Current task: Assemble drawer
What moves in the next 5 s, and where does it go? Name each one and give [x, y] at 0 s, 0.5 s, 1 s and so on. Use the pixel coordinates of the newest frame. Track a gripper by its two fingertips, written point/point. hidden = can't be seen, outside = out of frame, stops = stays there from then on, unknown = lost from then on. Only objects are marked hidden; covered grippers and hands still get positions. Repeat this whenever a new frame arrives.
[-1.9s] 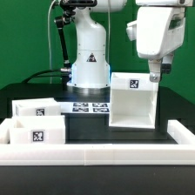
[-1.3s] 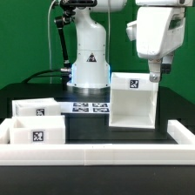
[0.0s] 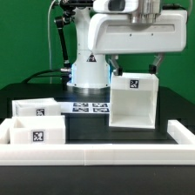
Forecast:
white drawer housing: [134, 100] [134, 100] [134, 100] [134, 100] [134, 100] [132, 100] [130, 100] [131, 103] [135, 109] [135, 114] [134, 114]
gripper: [122, 75]/[151, 73] [124, 75]/[154, 75] [133, 75]/[161, 75] [136, 77]/[163, 78] [139, 83]/[165, 83] [148, 83]/[156, 83] [151, 83]/[153, 83] [151, 84]/[153, 84] [160, 91]/[161, 91] [161, 97]/[163, 97] [162, 96]/[164, 96]

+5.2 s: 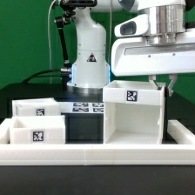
white drawer housing: [134, 114] [136, 112] [145, 112] [153, 114] [160, 118] [163, 119] [165, 119] stops
gripper: [163, 96]/[165, 95] [163, 96]/[164, 96] [165, 95]/[167, 95] [168, 99]/[169, 99] [175, 103]/[176, 104] [178, 105]/[179, 106] [162, 91]/[178, 93] [145, 70]/[174, 67] [127, 71]/[163, 68] [116, 75]/[152, 69] [69, 85]/[104, 80]

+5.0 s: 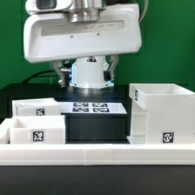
white drawer with knob: [38, 133] [38, 133] [38, 133] [38, 133] [38, 133] [39, 133] [42, 134] [47, 133] [53, 129] [60, 126] [71, 125]
gripper: [69, 85]/[104, 80] [66, 89]/[102, 85] [40, 110]/[73, 106] [38, 116]/[70, 112] [42, 129]/[72, 126] [47, 135]/[71, 132] [59, 134]/[63, 134] [65, 133]/[67, 133] [69, 118]/[71, 118] [67, 120]/[69, 120] [67, 121]/[68, 121]

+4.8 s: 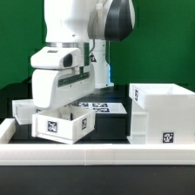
white drawer with knob: [64, 124] [80, 126] [97, 128] [103, 130] [108, 132] [112, 133] [116, 135] [116, 135] [120, 136] [119, 136] [117, 137]
gripper: [68, 121]/[69, 120] [66, 121]/[66, 121] [85, 123]/[85, 122] [87, 124]/[87, 124] [93, 127]/[93, 126] [96, 128]/[96, 127] [103, 130]/[103, 129] [102, 131]/[102, 130] [106, 133]/[105, 132] stops

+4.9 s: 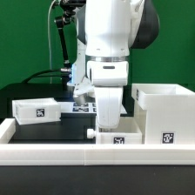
white drawer with knob: [118, 137] [116, 137] [116, 137] [120, 137] [125, 137] [127, 138] [129, 138] stops
gripper: [106, 133]/[105, 132] [103, 132]/[103, 131] [105, 133]/[105, 132] [106, 133]/[105, 132] [111, 133]/[111, 133] [115, 134]/[114, 132] [118, 136]/[115, 126] [117, 116]/[115, 107] [101, 110]/[100, 102] [94, 126]/[92, 116] [78, 137]/[77, 126]

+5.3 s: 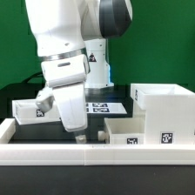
white drawer with knob: [129, 138] [129, 138] [140, 137] [153, 137] [158, 136] stops
gripper: [79, 141]/[78, 129] [103, 143]/[100, 131] [106, 145]/[103, 133] [131, 144]/[125, 132] [118, 143]/[112, 130] [68, 131]/[71, 120] [52, 104]/[61, 97] [49, 106]/[64, 97] [38, 99]/[62, 93] [37, 101]/[63, 96] [31, 98]/[56, 94]

